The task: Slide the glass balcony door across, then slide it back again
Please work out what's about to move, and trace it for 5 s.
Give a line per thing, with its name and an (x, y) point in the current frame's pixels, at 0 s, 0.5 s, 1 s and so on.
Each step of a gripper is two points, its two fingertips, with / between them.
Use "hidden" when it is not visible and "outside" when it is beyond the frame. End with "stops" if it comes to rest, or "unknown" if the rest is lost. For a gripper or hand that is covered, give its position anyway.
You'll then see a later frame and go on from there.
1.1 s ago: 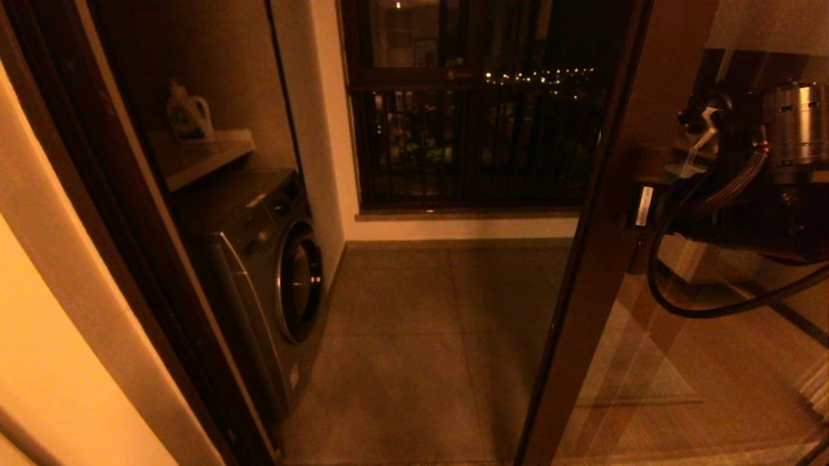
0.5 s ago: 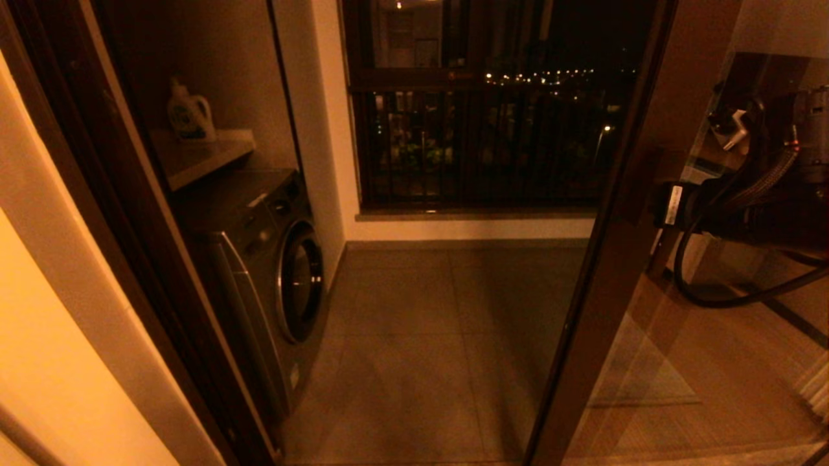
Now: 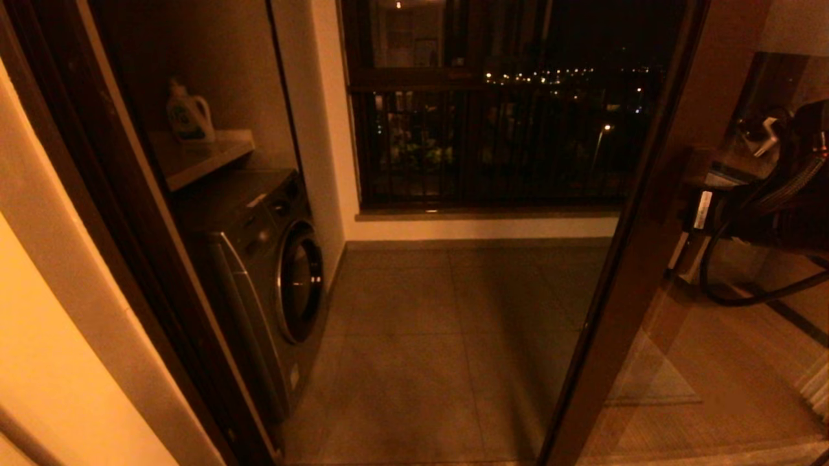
glass sliding door: (725, 258) (732, 260) (738, 264) (743, 268) stops
robot's right gripper: (666, 205)/(668, 205) (686, 204)/(689, 204) (708, 204)/(710, 205) (727, 206)/(729, 206) (731, 206)/(733, 206) (740, 199)/(743, 199) (824, 184)/(827, 184) outside outside outside outside

